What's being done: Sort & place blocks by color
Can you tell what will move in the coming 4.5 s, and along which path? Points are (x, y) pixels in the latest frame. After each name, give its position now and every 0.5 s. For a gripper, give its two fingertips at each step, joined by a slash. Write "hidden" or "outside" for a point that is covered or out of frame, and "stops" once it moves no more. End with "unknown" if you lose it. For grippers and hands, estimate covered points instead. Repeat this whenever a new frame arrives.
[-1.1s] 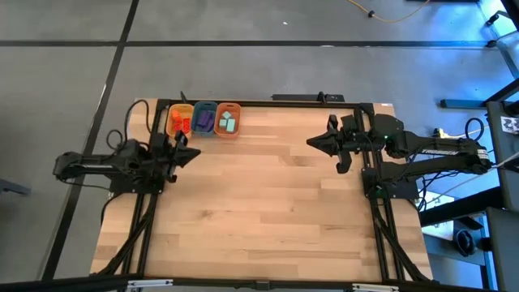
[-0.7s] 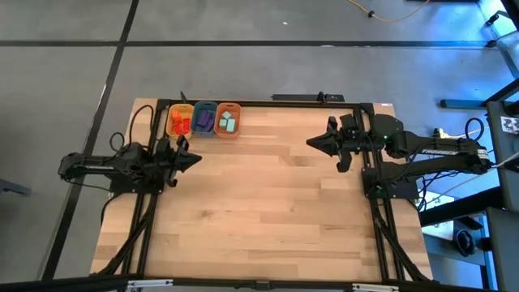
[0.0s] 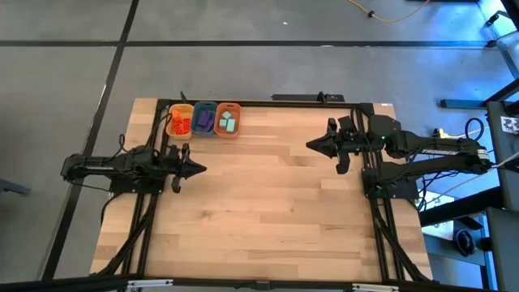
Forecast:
robot's right gripper: (307, 145)/(307, 145) (334, 150)/(334, 150) (360, 142)/(360, 142) (336, 149)/(336, 149) (327, 153)/(327, 153) (327, 150)/(327, 150) (326, 158)/(326, 157) (325, 164)/(325, 163) stops

